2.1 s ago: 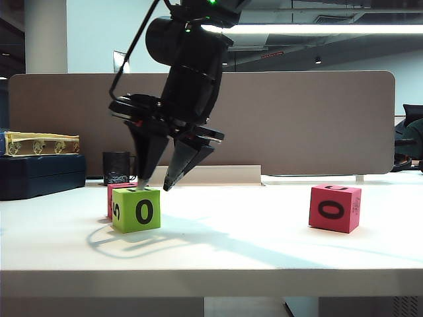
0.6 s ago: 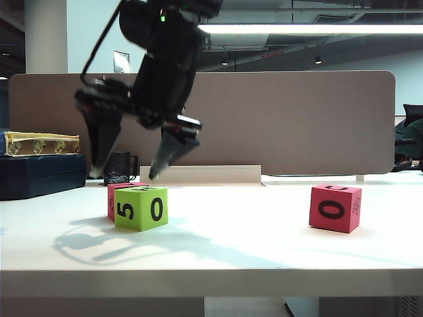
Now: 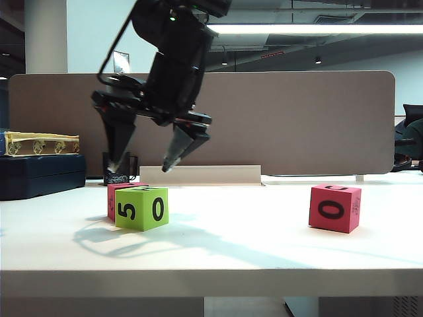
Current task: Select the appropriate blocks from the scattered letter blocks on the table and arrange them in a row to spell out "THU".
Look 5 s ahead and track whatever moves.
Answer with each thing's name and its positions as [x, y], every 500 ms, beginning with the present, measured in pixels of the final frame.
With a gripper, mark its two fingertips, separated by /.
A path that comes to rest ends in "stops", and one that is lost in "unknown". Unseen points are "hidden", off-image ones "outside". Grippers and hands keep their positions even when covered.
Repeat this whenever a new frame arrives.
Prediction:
green number block: [141, 209] [141, 209] [142, 208] [142, 207] [170, 204] [207, 198] [215, 198] [215, 197] [215, 197] [215, 197] [207, 198]
robot's right gripper: [110, 167]/[161, 170] [120, 188]/[171, 189] [125, 196]/[164, 197] [137, 196]/[159, 195] [166, 196]/[186, 195] [204, 190]/[223, 189] [188, 190]/[233, 190] [191, 161]/[232, 160] [247, 168]/[247, 168] [239, 189]/[240, 189] [223, 193]/[224, 193]

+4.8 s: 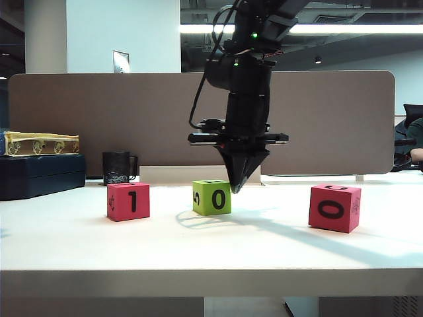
green number block: [211, 197] [198, 198] stops
robot's left gripper: outside outside [49, 51]/[50, 51] [73, 62]/[74, 62] [102, 44]/[103, 43] [106, 7]/[107, 6] [104, 9]/[105, 8] stops
robot's right gripper: [233, 193]/[233, 193] [217, 193]/[218, 193] [251, 168]/[252, 168] [306, 165]/[307, 165] [314, 112]/[315, 112] [343, 94]/[344, 94] [349, 47]/[350, 47] [380, 77]/[381, 77] [371, 163]/[372, 163] [359, 188]/[360, 188] [369, 191]/[370, 191]

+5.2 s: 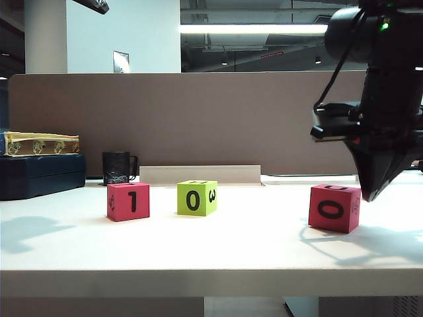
pink block marked 0: [335, 209] [317, 206] [294, 201] [280, 198] [282, 201] [282, 202] [278, 202] [265, 201] [244, 199] [229, 199] [223, 199]
robot's left gripper: [103, 10]/[104, 9] [102, 11]/[103, 10] [102, 11]/[103, 10] [102, 11]/[103, 10] [102, 11]/[103, 10] [102, 11]/[103, 10] [101, 11]/[103, 10] [98, 1]/outside [96, 2]/[97, 1] stops
robot's right gripper: [367, 200]/[368, 200] [339, 210]/[340, 210] [318, 201]/[319, 201] [298, 190]/[299, 191] [306, 201]/[307, 202] [302, 202]/[313, 204] [300, 197]/[301, 197] [288, 206]/[289, 206] [261, 189]/[262, 189] [243, 198]/[244, 198] [254, 204]/[255, 204]

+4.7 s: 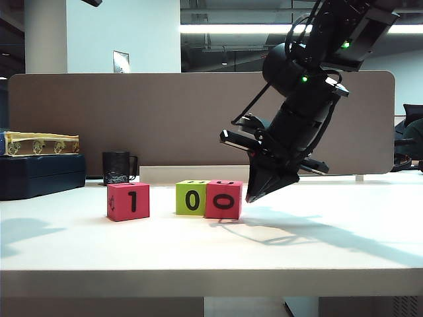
robot's left gripper: [96, 3]/[97, 2] [95, 3]/[96, 2] [95, 4]/[96, 3] [94, 4]/[95, 3] [94, 4]/[95, 3] [94, 4]/[95, 3] [81, 16]/[82, 15] [69, 52]/[71, 52] [81, 119]/[96, 117] [107, 137]/[120, 135] [103, 174]/[134, 171]
robot's right gripper: [246, 201]/[247, 201] [239, 203]/[240, 204] [220, 198]/[221, 198] [217, 197]/[218, 197] [219, 193]/[220, 193] [200, 201]/[201, 201] [147, 178]/[148, 178] [155, 163]/[156, 163] [232, 115]/[234, 115] [255, 43]/[255, 43] outside

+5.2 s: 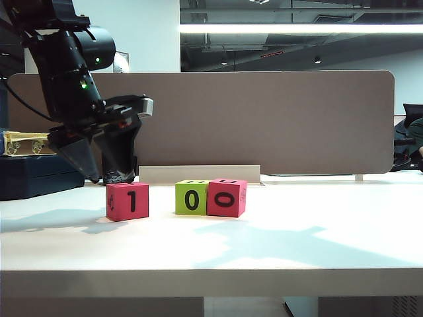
green number block: [194, 197] [194, 197] [194, 197] [195, 197] [199, 197] [202, 197] stops
pink block marked 1: [128, 202] [128, 202] [130, 201] [141, 200] [158, 192] [158, 191] [167, 192] [169, 196] stops
pink block marked 0: [227, 198] [227, 198] [227, 198] [228, 198] [231, 197] [233, 197] [233, 197] [237, 197] stops
robot's left gripper: [98, 182]/[130, 183] [104, 194]/[135, 199] [115, 198]/[139, 199] [124, 196]/[145, 193] [138, 191]/[161, 186] [139, 186]/[164, 185] [152, 189]/[177, 186] [151, 184]/[183, 178] [146, 156]/[180, 152] [135, 164]/[145, 165] [132, 110]/[133, 109]
robot's right gripper: outside outside outside outside outside outside outside outside [256, 16]/[256, 16] [255, 107]/[256, 107] [276, 147]/[276, 147]

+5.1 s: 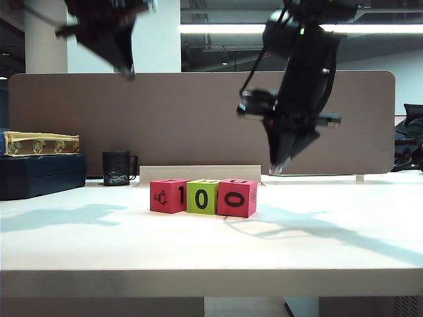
green number block: [204, 197] [204, 197] [194, 196] [186, 195] [178, 195] stops
pink block marked 1: [169, 196] [169, 196] [163, 196] [155, 195] [147, 196] stops
pink block marked 0: [237, 197] [236, 197] [225, 196] [216, 194] [211, 195] stops
robot's left gripper: [131, 79]/[132, 79] [117, 33]/[118, 32] [119, 34]/[120, 33] [118, 34]/[120, 33] [118, 34]/[119, 33] [116, 33]/[117, 32] [93, 47]/[95, 47] [77, 51]/[79, 51] outside outside outside
robot's right gripper: [274, 169]/[274, 169] [260, 196]/[260, 196] [242, 197]/[243, 197] [233, 187]/[234, 187] [236, 185]/[236, 185] [249, 153]/[249, 153] [260, 87]/[261, 87] [230, 36]/[231, 37] [282, 37]/[283, 37] outside outside

